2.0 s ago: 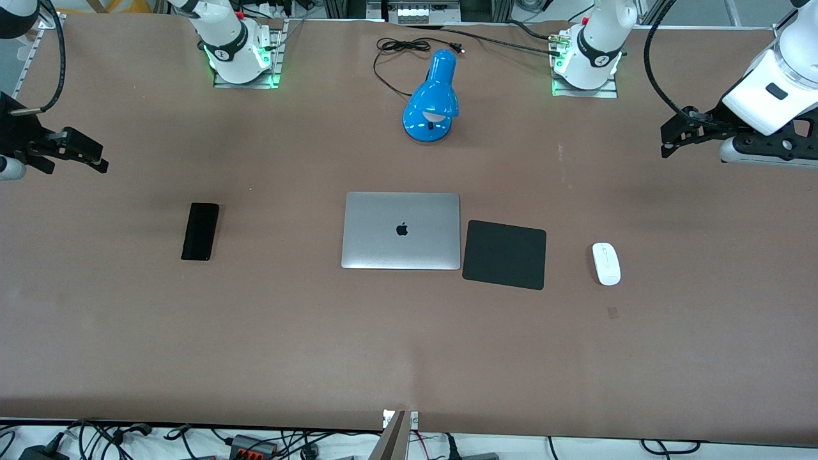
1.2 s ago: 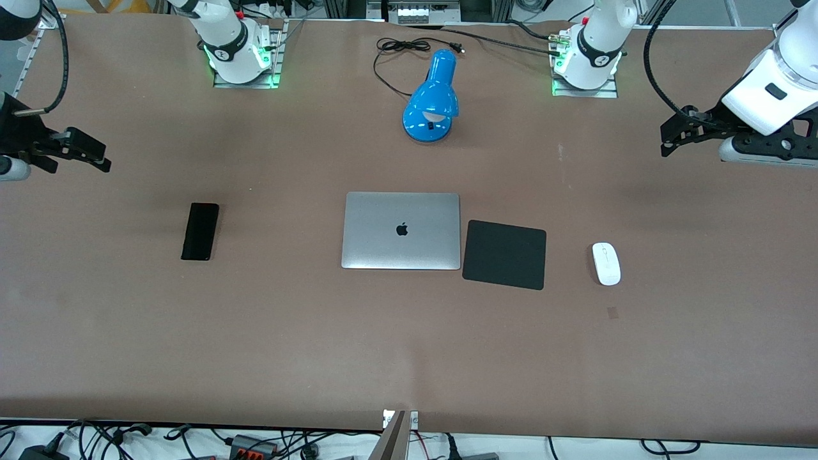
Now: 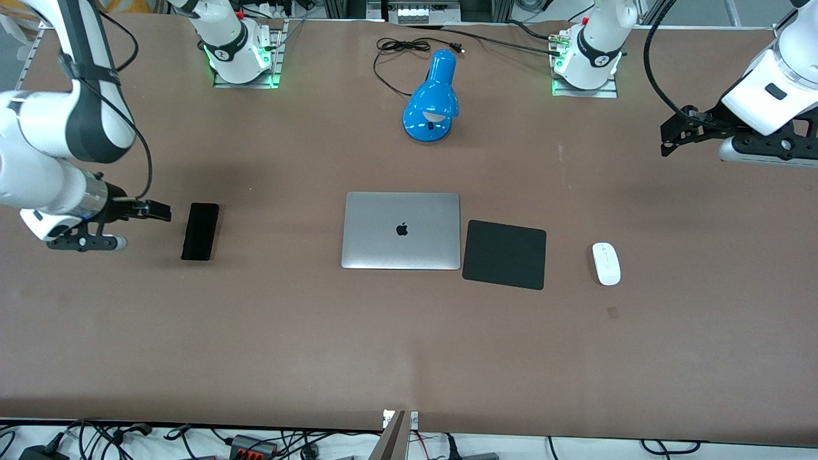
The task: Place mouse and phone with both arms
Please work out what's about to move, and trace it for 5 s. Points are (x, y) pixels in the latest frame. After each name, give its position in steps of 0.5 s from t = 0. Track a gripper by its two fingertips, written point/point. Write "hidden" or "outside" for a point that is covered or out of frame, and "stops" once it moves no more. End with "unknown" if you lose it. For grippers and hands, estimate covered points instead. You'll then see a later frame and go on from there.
white computer mouse: (606, 263) (606, 263) (606, 263) (606, 263) (606, 263) (606, 263) (606, 263) (606, 263) (606, 263) (606, 263) (589, 263)
robot's left gripper: (665, 152)/(718, 157) (665, 152)/(718, 157) (665, 152)/(718, 157) (665, 152)/(718, 157) (652, 181)/(701, 184) (627, 263)/(667, 265) (608, 278)/(643, 279) (595, 271)/(628, 273) (593, 267)/(623, 269) (597, 268)/(619, 269) (576, 266)/(599, 269)
robot's right gripper: (130, 217)/(168, 217) (158, 231)/(192, 234) (163, 233)/(196, 238) (169, 228)/(201, 234) (171, 230)/(203, 235) (180, 227)/(211, 233) (187, 228)/(217, 234) (186, 227)/(216, 233) (187, 226)/(216, 232) (189, 228)/(214, 232) (192, 232)/(218, 235)

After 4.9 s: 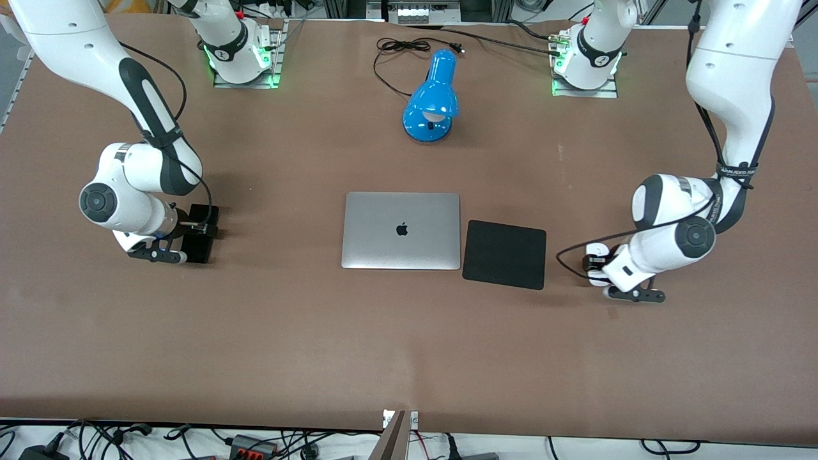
black phone: (201, 234) (243, 232) (286, 230) (306, 231) (312, 231) stops
white computer mouse: (598, 264) (560, 259) (522, 254) stops
robot's left gripper: (586, 268)/(608, 270) (526, 256)/(549, 261) (508, 255)/(530, 260) (504, 256)/(530, 259) (536, 264)/(574, 264) (659, 216)/(709, 210) (683, 193)/(734, 187) (680, 171)/(732, 166) stops
robot's right gripper: (190, 231)/(215, 234) (230, 233)/(257, 232) (275, 229)/(302, 229) (294, 229)/(320, 231) (300, 228)/(326, 230) (285, 234)/(319, 236) (200, 235)/(241, 242) (96, 235)/(141, 242) (17, 205)/(69, 209) (40, 191)/(90, 194) (50, 178)/(98, 181)

